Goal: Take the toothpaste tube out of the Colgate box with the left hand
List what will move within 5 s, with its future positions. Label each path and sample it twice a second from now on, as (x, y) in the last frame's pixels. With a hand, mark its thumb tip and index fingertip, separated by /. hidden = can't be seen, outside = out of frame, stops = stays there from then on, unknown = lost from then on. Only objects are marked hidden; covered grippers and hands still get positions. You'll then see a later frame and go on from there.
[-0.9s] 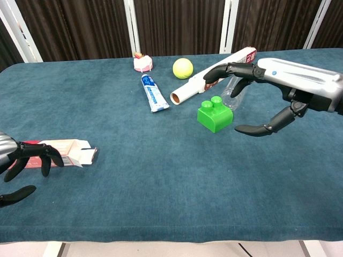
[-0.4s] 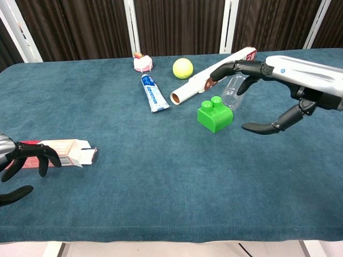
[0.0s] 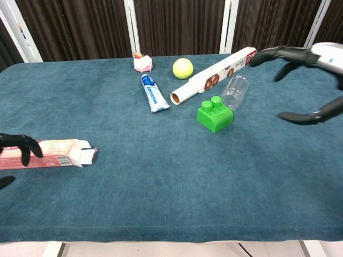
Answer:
pink Colgate toothpaste box: (41, 154) (41, 154) (41, 154) (41, 154) (40, 154) (41, 152) (33, 139) (21, 111) (13, 97) (12, 94) (25, 130)
pink toothpaste tube: hidden hidden hidden hidden hidden hidden hidden hidden (25, 106) (49, 122) (46, 133)
left robot hand: (14, 178)/(41, 156) (2, 161)/(30, 125) (3, 162)/(32, 123) (3, 167)/(34, 130) (5, 166)/(24, 142) (4, 164)/(20, 140) (0, 142)/(8, 119) outside outside outside outside

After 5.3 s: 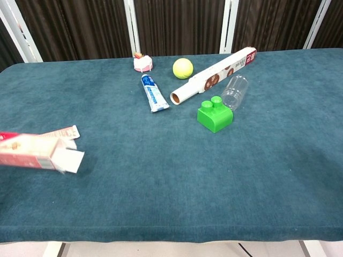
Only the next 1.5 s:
pink Colgate toothpaste box: (32, 152) (32, 165) stops
left robot hand: outside (0, 176)/(5, 140) (0, 174)/(4, 123) outside

